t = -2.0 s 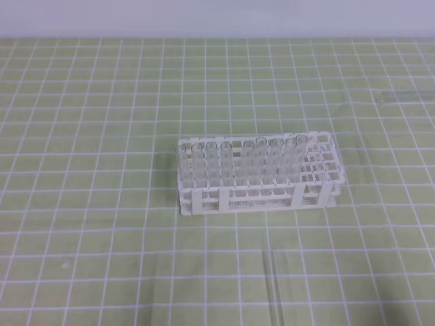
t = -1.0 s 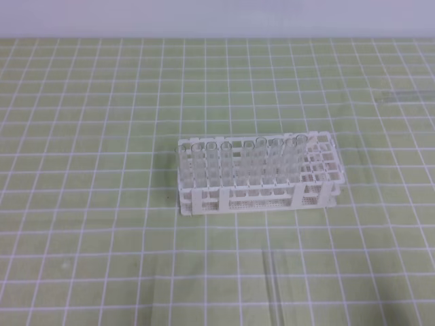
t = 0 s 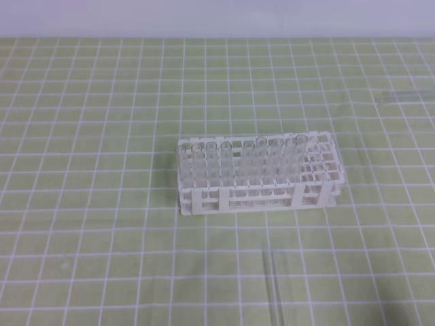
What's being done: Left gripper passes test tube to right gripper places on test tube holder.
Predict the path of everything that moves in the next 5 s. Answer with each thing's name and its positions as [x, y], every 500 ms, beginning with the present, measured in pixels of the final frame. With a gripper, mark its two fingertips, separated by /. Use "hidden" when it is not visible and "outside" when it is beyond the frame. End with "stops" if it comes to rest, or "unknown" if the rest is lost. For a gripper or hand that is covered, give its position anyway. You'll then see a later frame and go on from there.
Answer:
clear glass test tube: [273, 290] [273, 290] [273, 290] [273, 290] [273, 290] hidden hidden hidden hidden [282, 244] [304, 250]
left gripper: outside outside outside [204, 317]/[243, 303] [257, 304]/[299, 307] [258, 322]/[294, 323] [269, 325]/[284, 325] [270, 324]/[284, 324] [272, 285]/[285, 287] [248, 281]/[260, 290] [266, 276]/[280, 294]

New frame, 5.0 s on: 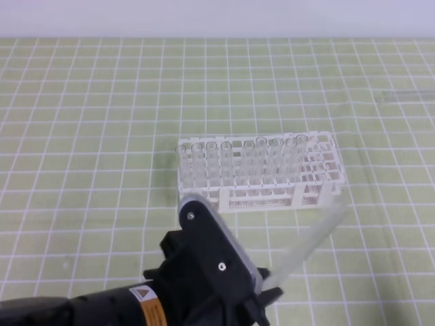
clear glass test tube: [304, 247] [309, 299] [307, 296] [337, 305] [360, 314] [369, 298] [391, 290] [403, 287] [404, 285] [404, 285] [408, 278]
left gripper: [266, 273]/[281, 292] [265, 315]/[276, 319] [272, 315]/[277, 320] [310, 322]/[313, 324] [334, 325]/[337, 325] [343, 321]/[346, 325] [367, 315]/[370, 323] [381, 310]/[382, 318] [381, 310]/[382, 318] [381, 310]/[382, 318] [356, 298]/[358, 304]
right gripper: outside outside outside outside [403, 299]/[425, 261] [386, 290]/[409, 250] [378, 281]/[400, 245] [385, 269]/[399, 249] [389, 264]/[402, 247] [389, 264]/[402, 247] [402, 243]/[418, 228]

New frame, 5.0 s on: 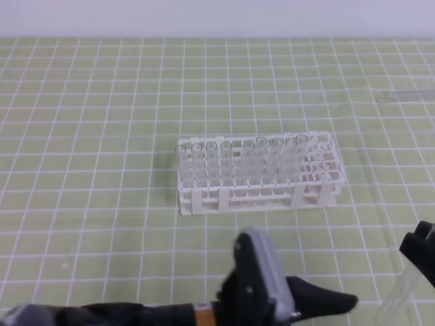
clear glass test tube: [409, 277] [411, 274] [411, 274] [410, 273] [412, 264] [421, 222] [421, 181] [383, 145] [354, 120] [333, 127] [319, 139]
left gripper: [355, 297]/[356, 303] [235, 276]/[241, 291] [179, 268]/[186, 284] [122, 261]/[132, 278] [77, 255]/[89, 273] [77, 255]/[89, 273] [77, 255]/[89, 273] [77, 255]/[89, 273] [77, 255]/[89, 273] [74, 251]/[86, 270] outside
right gripper: [403, 242]/[419, 227] [406, 237]/[423, 222] [408, 235]/[425, 220] [409, 232]/[426, 218] [411, 222]/[428, 209] [418, 183]/[432, 174] [414, 144]/[427, 137] [368, 106]/[386, 97] [337, 78]/[357, 71] [319, 88]/[340, 82] [307, 102]/[328, 97]

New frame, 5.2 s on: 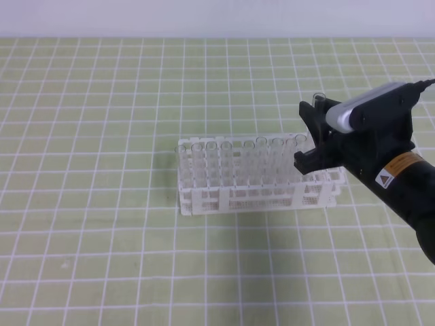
clear glass test tube: [314, 143] [314, 149] [315, 156] [315, 166] stops
right gripper: [303, 107]/[324, 102] [304, 115]/[323, 110] [305, 123]/[327, 116] [305, 130]/[336, 120] outside outside outside outside outside outside outside

